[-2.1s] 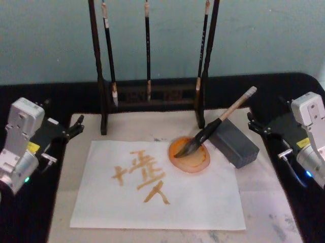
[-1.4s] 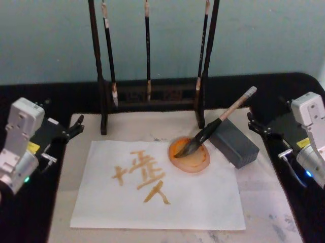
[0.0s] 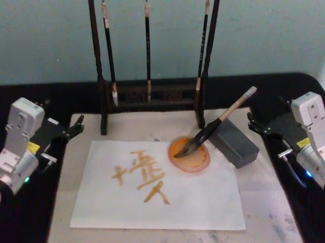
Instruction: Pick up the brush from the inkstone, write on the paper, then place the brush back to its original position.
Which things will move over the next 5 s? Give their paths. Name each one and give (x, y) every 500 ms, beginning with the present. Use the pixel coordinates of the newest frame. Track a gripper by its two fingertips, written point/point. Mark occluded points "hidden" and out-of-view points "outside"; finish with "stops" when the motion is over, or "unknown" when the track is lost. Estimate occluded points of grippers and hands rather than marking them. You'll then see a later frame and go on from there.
large calligraphy brush with wooden handle: (215, 124) (215, 124) (215, 124) (215, 124) (215, 124) (215, 124) (215, 124) (215, 124) (215, 123) (214, 121) (213, 114)
robot's right gripper: (249, 113)/(278, 96) (255, 109)/(285, 95) (269, 99)/(296, 97) (278, 99)/(295, 110) (259, 92)/(272, 107) (244, 87)/(256, 103) (236, 86)/(248, 102) (235, 86)/(246, 101) (238, 90)/(243, 98) (240, 93)/(242, 96) (239, 92)/(241, 95)

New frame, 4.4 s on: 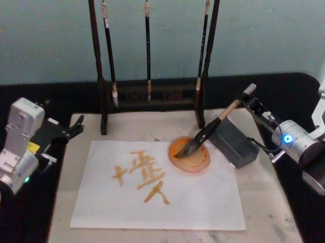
large calligraphy brush with wooden handle: (215, 123) (213, 116) (211, 109) (207, 103) (196, 99) (187, 113) (176, 135) (170, 147) (171, 150) (170, 148) (170, 146)
robot's right gripper: (240, 93)/(242, 96) (240, 93)/(242, 95) (238, 85)/(240, 88) (228, 65)/(231, 68) (210, 56)/(214, 56) (191, 74)/(196, 72) (173, 102)/(178, 98) (166, 114)/(171, 109) (166, 116)/(171, 111) (166, 112)/(170, 108) (165, 112)/(169, 108)

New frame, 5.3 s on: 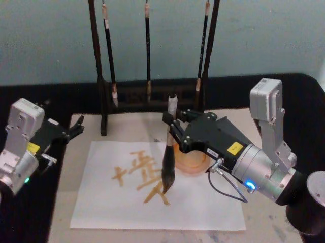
large calligraphy brush with wooden handle: (170, 145) (174, 141) (174, 138) (174, 129) (178, 112) (179, 106) (179, 103) (188, 100) (209, 105) (222, 113) (221, 117)
robot's right gripper: (166, 110)/(170, 106) (170, 108)/(174, 104) (170, 106)/(175, 102) (173, 92)/(178, 88) (182, 69)/(187, 66) (182, 70)/(187, 67) (182, 67)/(187, 64) (208, 51)/(211, 52) (239, 64)/(242, 66) (254, 81)/(256, 85) (252, 89)/(253, 93)

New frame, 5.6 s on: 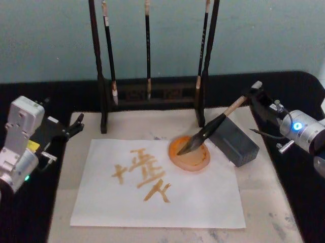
robot's right gripper: (246, 92)/(248, 95) (247, 93)/(249, 97) (242, 94)/(244, 97) (242, 95)/(244, 98) (241, 93)/(244, 99) (238, 88)/(246, 103) (236, 86)/(248, 106) (247, 84)/(264, 100) (242, 87)/(272, 85) (234, 104)/(266, 96) (236, 117)/(268, 110)

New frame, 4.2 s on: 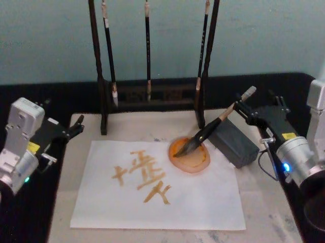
robot's right gripper: (236, 94)/(268, 89) (234, 111)/(266, 104) (236, 117)/(268, 110) stops

